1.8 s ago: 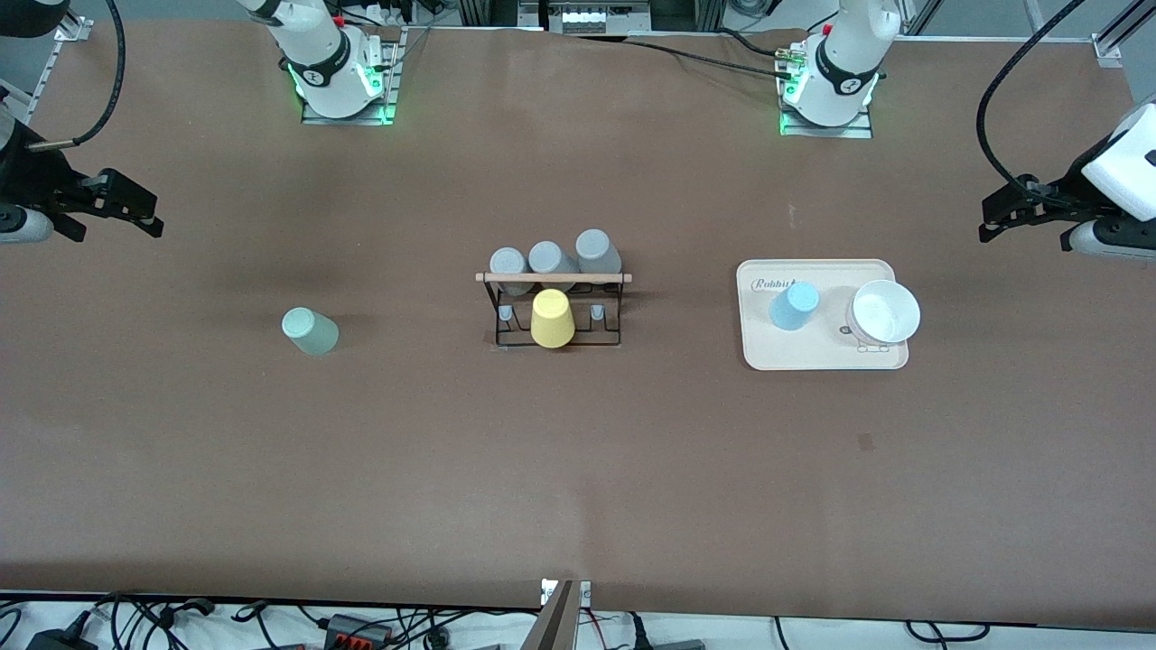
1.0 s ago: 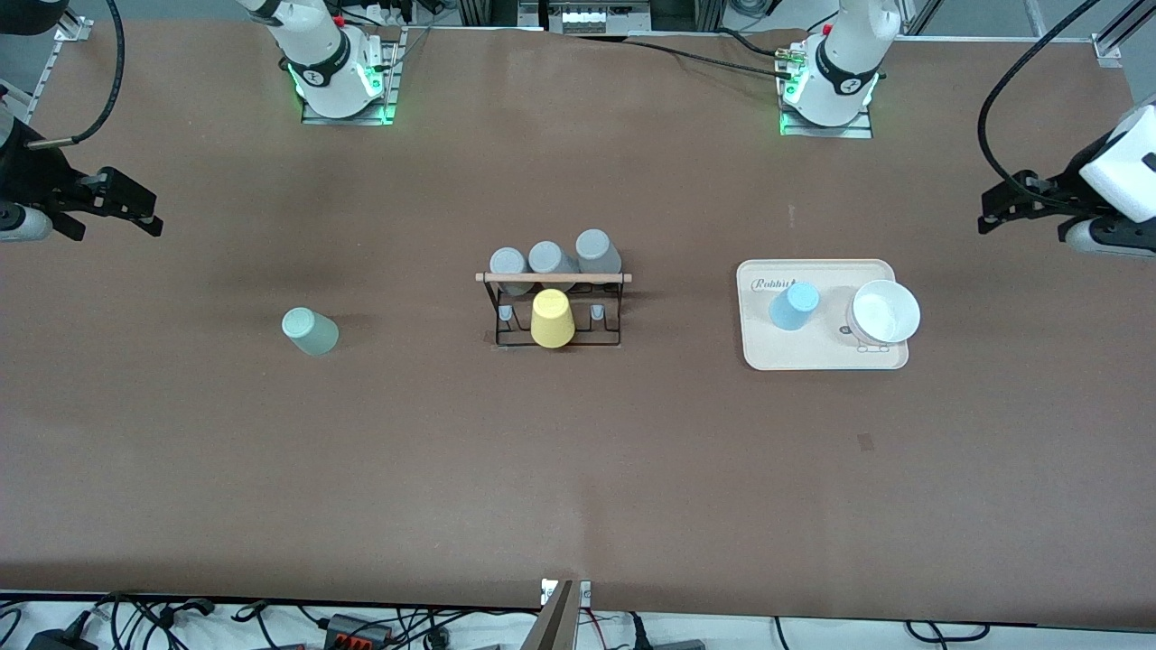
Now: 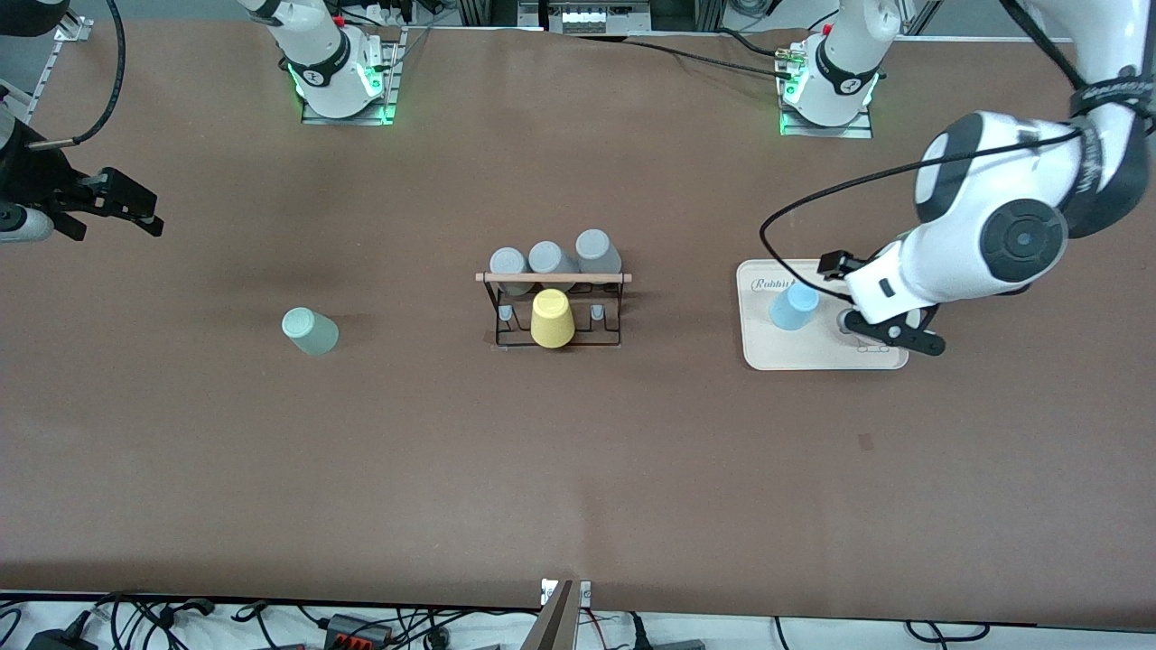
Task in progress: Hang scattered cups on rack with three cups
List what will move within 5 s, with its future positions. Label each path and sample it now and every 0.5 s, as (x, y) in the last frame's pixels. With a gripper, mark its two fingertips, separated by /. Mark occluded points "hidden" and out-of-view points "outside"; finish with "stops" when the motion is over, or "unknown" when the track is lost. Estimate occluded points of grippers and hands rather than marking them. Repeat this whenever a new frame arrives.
blue cup: (795, 305) (795, 305) (795, 305) (795, 306) (801, 321) (803, 335) (715, 326) (627, 316) (595, 312) (594, 317) (594, 322)
robot's left gripper: (830, 274)/(887, 292) (783, 296)/(833, 309) (781, 296)/(829, 307) (778, 296)/(824, 307) (780, 304)/(813, 311) (792, 323)/(830, 332) (692, 322)/(736, 328) (591, 306)/(631, 307) (577, 296)/(616, 298) (576, 302)/(614, 304) (577, 309)/(614, 311)

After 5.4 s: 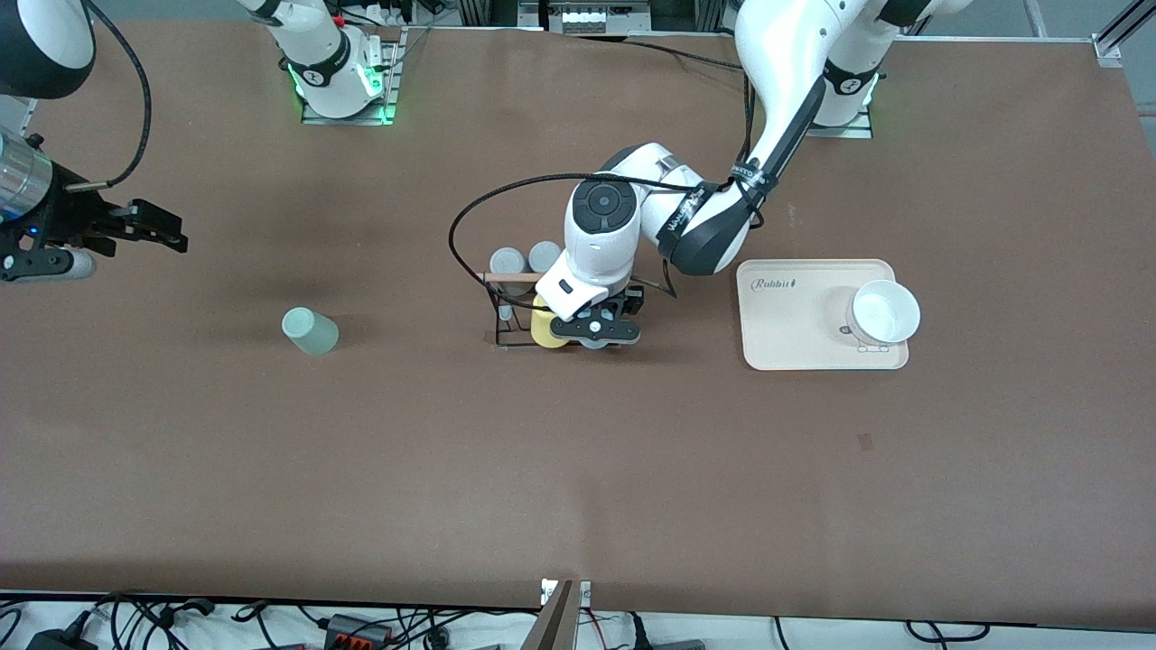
mint green cup: (311, 330) (311, 330) (311, 330) (311, 330) (311, 330) (311, 330) (311, 330) (311, 330) (306, 334) (299, 340) (333, 352)
robot's left gripper: (575, 313)/(612, 315) (568, 315)/(619, 318) (587, 322)/(641, 326) (739, 321)/(806, 330) (888, 288)/(961, 297) (930, 253)/(1002, 257) (938, 243)/(1011, 243) stops
robot's right gripper: (116, 249)/(182, 246) (132, 260)/(196, 255) (136, 264)/(200, 259) (175, 282)/(235, 276) (220, 313)/(275, 305) (246, 321)/(298, 318) (265, 328)/(313, 328) (275, 326)/(321, 326) (279, 328)/(323, 329) (278, 334)/(312, 336) (296, 351)/(336, 347)

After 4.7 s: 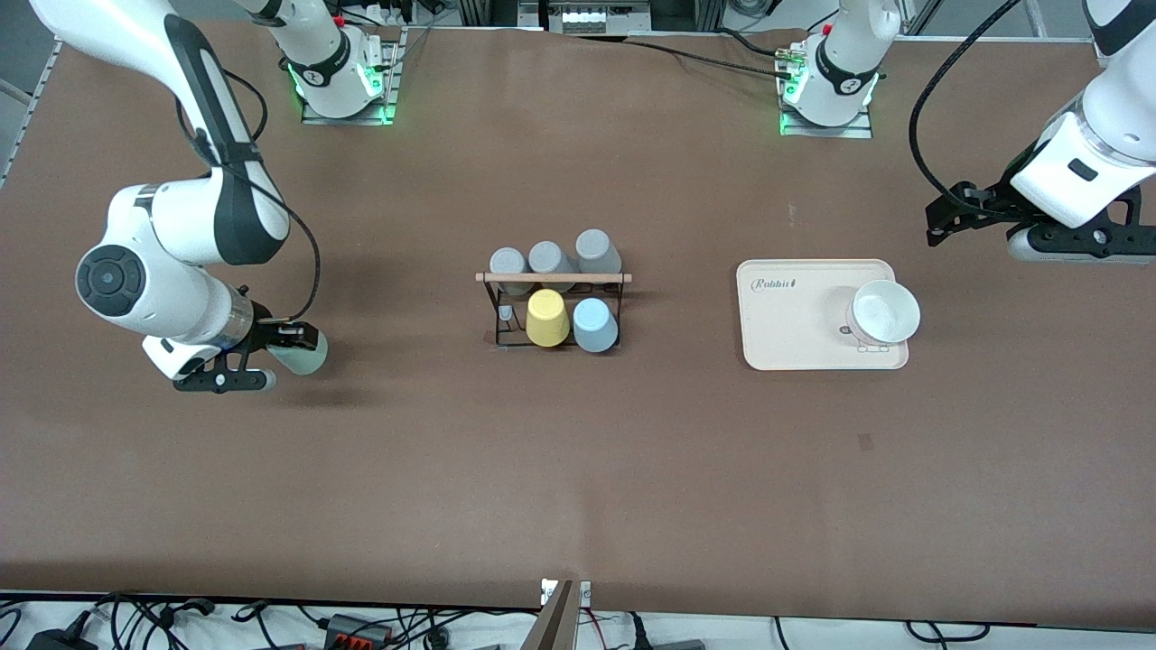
mint green cup: (298, 348) (364, 355) (447, 330) (495, 318) (501, 320) stops
robot's right gripper: (272, 344)/(309, 344) (332, 351)/(373, 343) (417, 326)/(457, 317) (467, 311)/(507, 306) (471, 313)/(509, 309) (480, 309)/(518, 305) (480, 313)/(517, 310) (476, 315)/(520, 312) (455, 322)/(510, 320) (368, 330)/(428, 336) (206, 313)/(270, 319)

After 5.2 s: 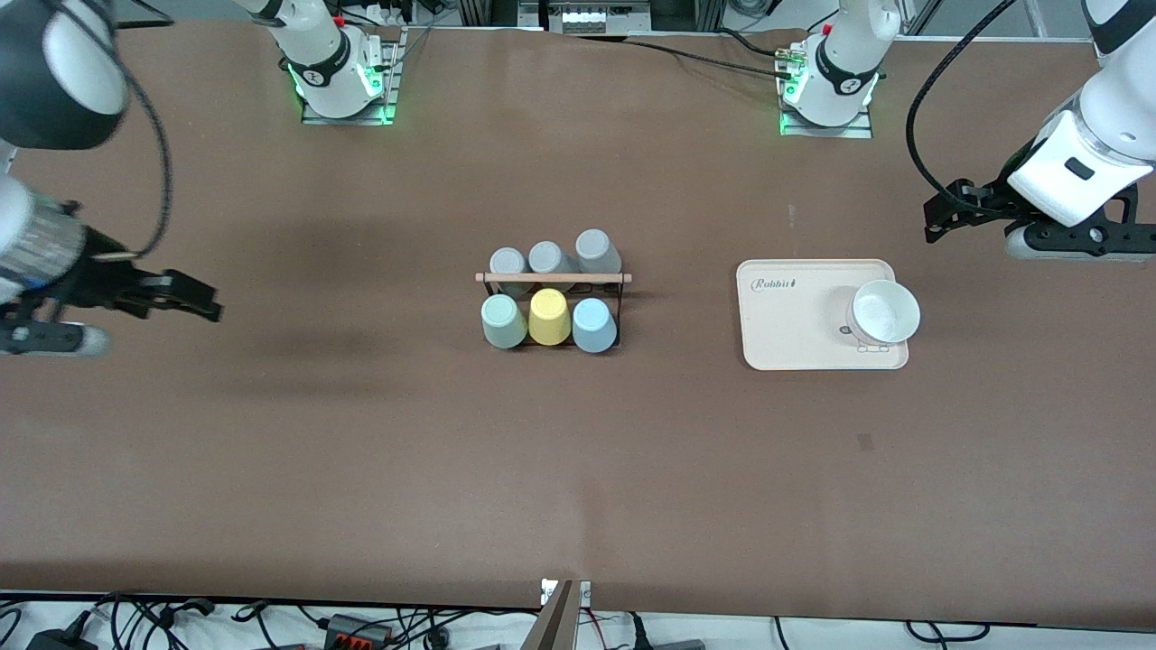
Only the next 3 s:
robot's right gripper: (150, 311)/(215, 314) (63, 307)/(134, 306) (91, 277)/(159, 276) (101, 256)/(168, 254) (97, 254)/(164, 253) (89, 254)/(157, 253) (97, 248)/(164, 247)

